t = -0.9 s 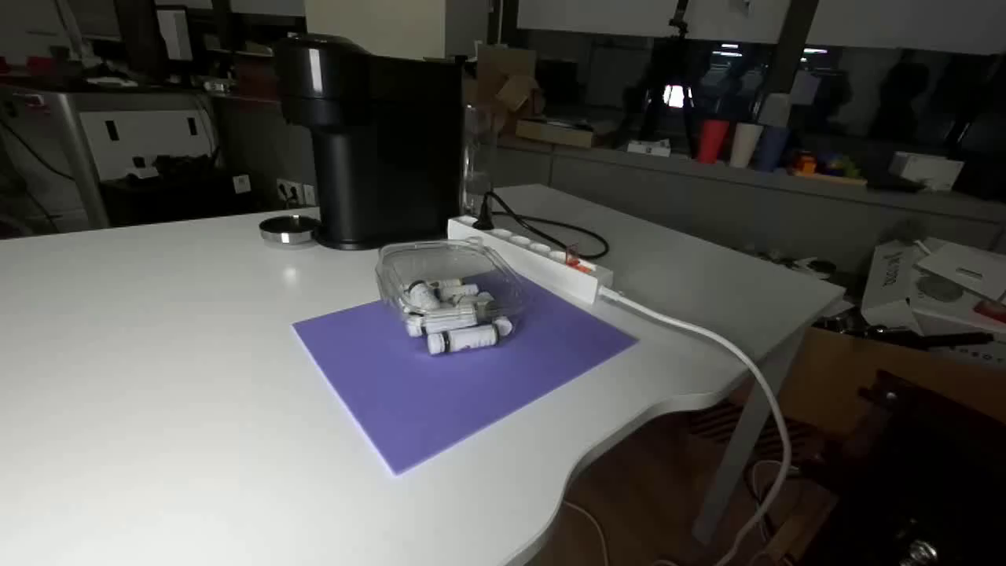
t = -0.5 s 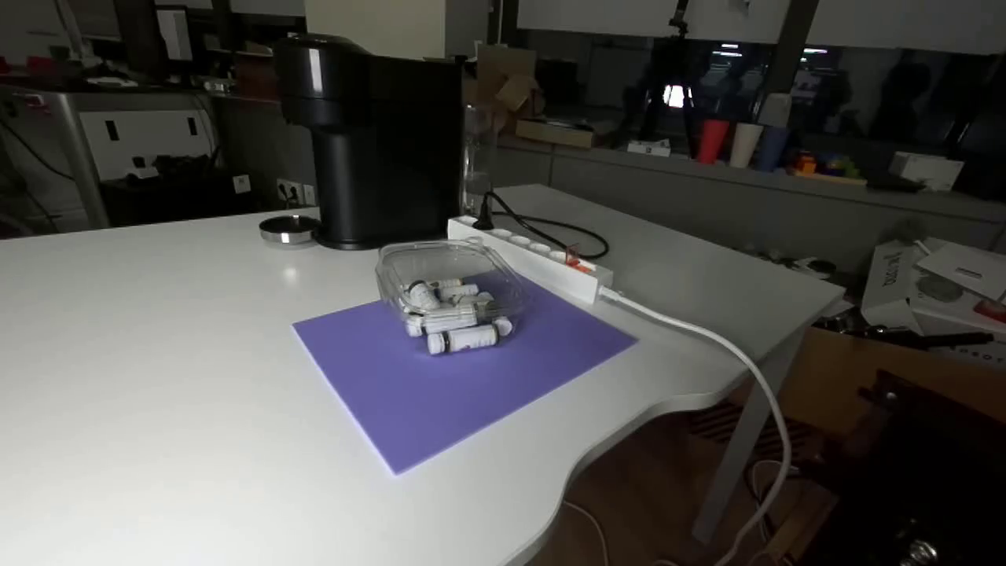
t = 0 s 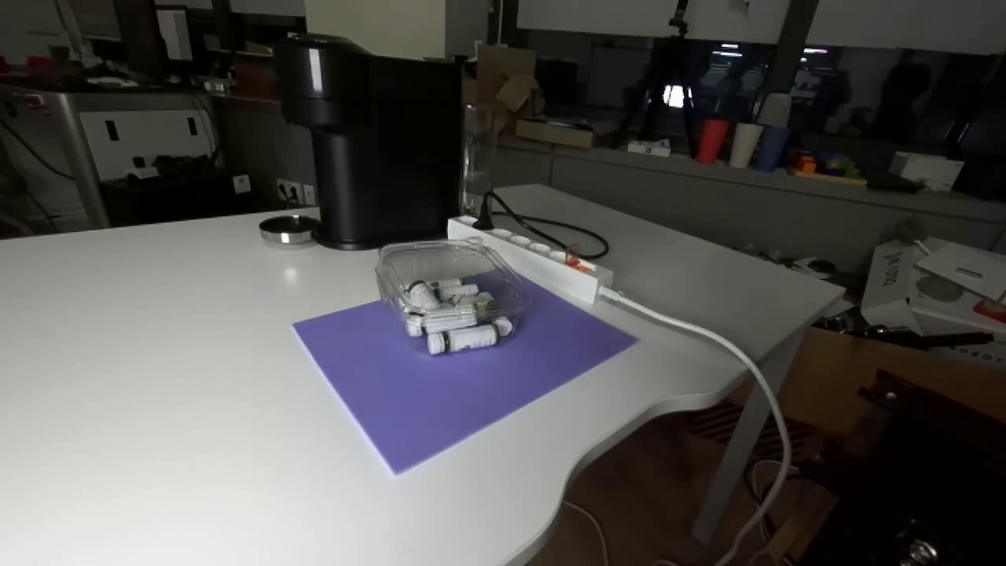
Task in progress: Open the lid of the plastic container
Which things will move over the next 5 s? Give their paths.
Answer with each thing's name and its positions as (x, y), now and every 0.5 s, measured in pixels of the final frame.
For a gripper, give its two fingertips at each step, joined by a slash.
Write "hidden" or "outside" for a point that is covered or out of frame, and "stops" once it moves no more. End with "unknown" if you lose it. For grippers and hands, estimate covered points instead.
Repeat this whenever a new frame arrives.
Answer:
robot gripper: outside outside outside (518, 61)/(572, 69) (514, 86)/(564, 96) (490, 129)/(539, 132) (467, 173)/(513, 168) (457, 201)/(500, 192) (457, 219)/(495, 209) (456, 237)/(490, 226) (456, 246)/(487, 237)

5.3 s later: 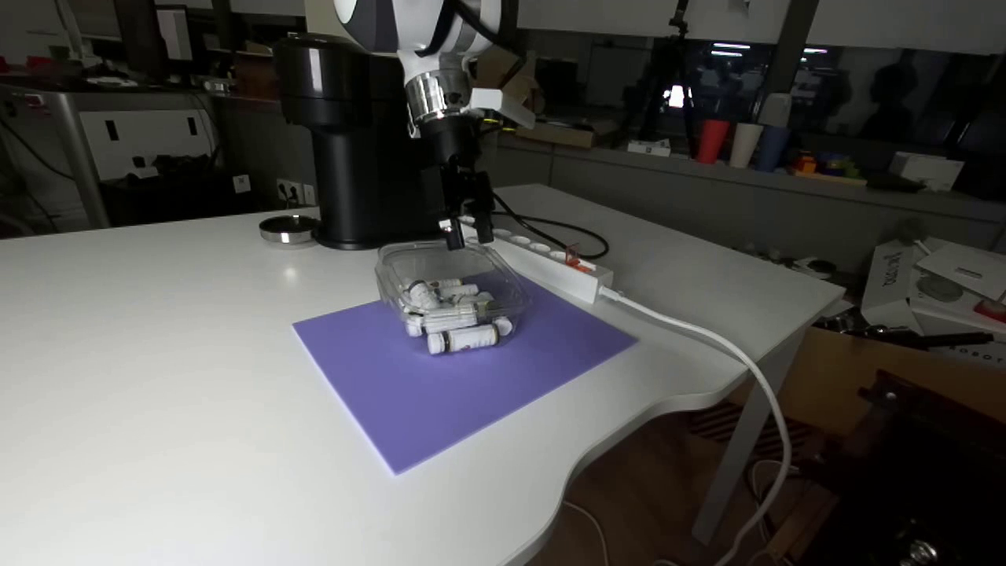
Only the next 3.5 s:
clear plastic lid: (448, 272) (442, 266) (444, 270) (425, 256) (387, 250) (349, 244) (314, 287) (283, 351)
robot gripper: (456, 250)/(486, 242) (455, 246)/(483, 241) (447, 239)/(468, 244) (422, 226)/(442, 239) (361, 227)/(395, 233) (300, 228)/(349, 227) (226, 207)/(288, 202) (151, 178)/(225, 170)

